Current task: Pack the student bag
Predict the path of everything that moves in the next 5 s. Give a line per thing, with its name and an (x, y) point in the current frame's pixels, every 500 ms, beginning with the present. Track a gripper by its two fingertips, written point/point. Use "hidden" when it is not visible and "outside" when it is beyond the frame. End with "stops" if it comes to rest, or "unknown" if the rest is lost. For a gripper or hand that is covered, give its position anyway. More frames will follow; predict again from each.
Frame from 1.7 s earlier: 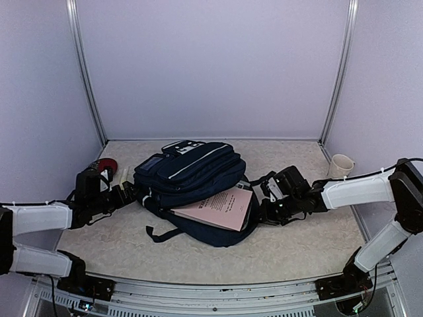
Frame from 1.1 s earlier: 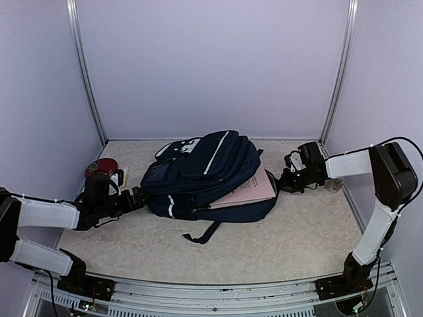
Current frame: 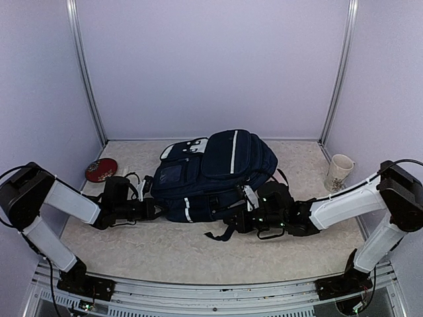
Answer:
robot's right gripper: (224, 220)/(226, 220) (218, 216)/(221, 216) (218, 209)/(221, 209) (220, 206)/(224, 206) (219, 205)/(225, 205) (218, 204)/(221, 204) (239, 203)/(239, 203) (233, 208)/(237, 206) (221, 209)/(225, 207) (222, 211)/(224, 210) (237, 207)/(237, 206)

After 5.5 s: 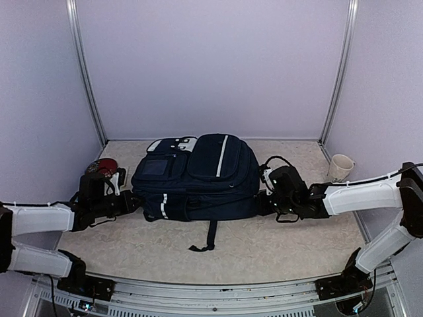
robot's left gripper: (142, 199)/(143, 199) (174, 190)/(183, 198) (200, 202)/(208, 217) (198, 204)/(199, 205) (190, 207)/(190, 208) (176, 213)/(176, 214) (176, 213)/(176, 213) (164, 180)/(172, 189) (169, 182)/(184, 205) (195, 209)/(200, 224) (202, 209)/(202, 209)
robot's right gripper: (257, 200)/(258, 200) (239, 207)/(239, 207) (239, 208)/(239, 208) (246, 204)/(246, 204) (257, 198)/(257, 198) (259, 195)/(259, 195) (258, 200)/(258, 200) (234, 217)/(234, 217) (222, 221)/(222, 221) stops

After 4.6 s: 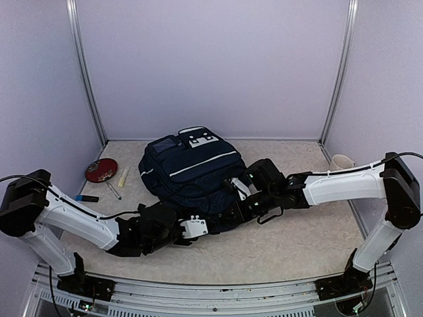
robot's left gripper: (197, 208)/(201, 224) (202, 209)/(202, 209) (203, 210)/(203, 210) (205, 209)/(205, 209) (204, 211)/(204, 211) (201, 212)/(201, 212) (202, 211)/(202, 211) (192, 207)/(198, 227) (208, 204)/(212, 222) (210, 206)/(210, 206) (211, 207)/(211, 207)
robot's right gripper: (222, 220)/(222, 220) (223, 220)/(223, 220) (219, 226)/(221, 226) (230, 218)/(231, 218) (239, 218)/(240, 217) (250, 212)/(251, 212) (256, 205)/(256, 205) (241, 217)/(241, 217) (228, 219)/(229, 219) (231, 220)/(235, 217) (249, 201)/(251, 200)

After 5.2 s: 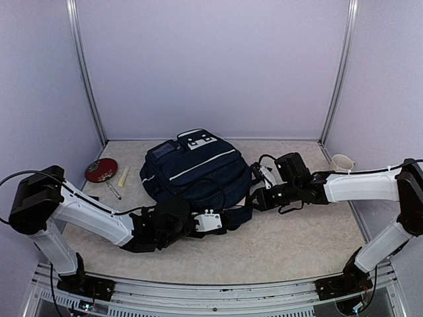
navy backpack: (196, 180) (191, 176) (189, 176) (189, 176) (189, 177) (189, 177) (190, 177) (197, 186) (199, 192) (194, 191) (187, 188)
robot's left gripper: (211, 208)/(211, 208) (212, 207)/(212, 208) (208, 204)/(208, 205) (207, 205)/(207, 205) (207, 205)/(207, 206) (207, 206)/(207, 206) (207, 205)/(207, 206) (197, 214)/(197, 215) (160, 189)/(176, 210) (207, 207)/(215, 232) (197, 211)/(199, 214)
robot's right gripper: (246, 203)/(247, 203) (226, 195)/(227, 195) (222, 185)/(224, 185) (234, 195)/(238, 195) (218, 212)/(226, 210) (218, 209)/(221, 208) (232, 207)/(232, 206) (257, 196)/(258, 196) (257, 196)/(257, 196) (239, 204)/(240, 204) (210, 209)/(210, 209)

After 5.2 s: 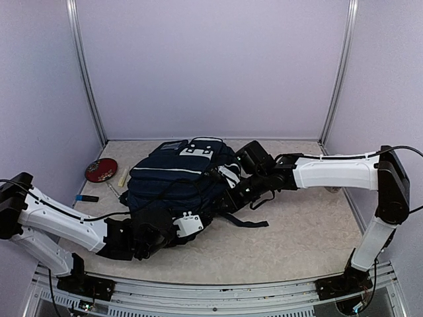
navy backpack: (183, 187) (185, 187) (187, 189) (194, 197) (192, 197) (191, 197) (191, 197) (192, 197) (192, 197) (192, 197) (199, 202)
robot's left gripper: (190, 211)/(190, 212) (188, 208)/(188, 209) (189, 213)/(191, 218) (171, 153)/(189, 171) (129, 177)/(150, 178) (126, 189)/(145, 187) (119, 195)/(136, 192) (125, 202)/(143, 200) (128, 202)/(146, 201) (130, 202)/(148, 202) (144, 206)/(160, 210)
robot's right gripper: (215, 208)/(215, 208) (241, 194)/(241, 194) (241, 193)/(245, 192) (242, 178)/(248, 172) (225, 197)/(230, 189) (222, 191)/(222, 191) (222, 198)/(224, 193) (230, 190)/(232, 181) (222, 193)/(223, 186) (225, 192)/(225, 191) (217, 209)/(218, 209)

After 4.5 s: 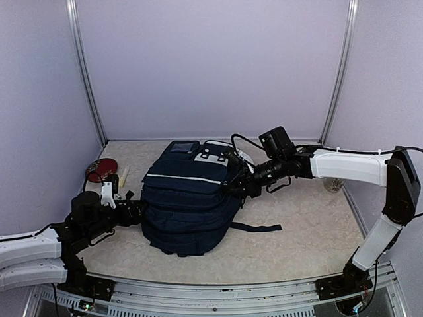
navy backpack: (192, 197) (199, 202) (204, 198) (207, 183) (211, 184) (221, 183) (228, 185) (208, 202) stops
robot's left gripper: (130, 202)/(148, 202) (145, 207)/(161, 211) (176, 199)/(186, 218) (185, 158)/(193, 167) (202, 142)/(205, 158) (188, 149)/(201, 153) (206, 193)/(216, 209) (203, 117)/(208, 142) (223, 147)/(224, 165) (222, 154)/(222, 154) (216, 147)/(216, 148)
robot's right gripper: (225, 192)/(225, 191) (216, 212)/(217, 211) (244, 193)/(244, 193) (247, 173)/(248, 173) (253, 170)/(254, 170) (251, 166)/(251, 166) (252, 137)/(252, 136) (232, 148)/(232, 147) (233, 151)/(233, 150) (242, 153)/(243, 152) (259, 169)/(259, 168)

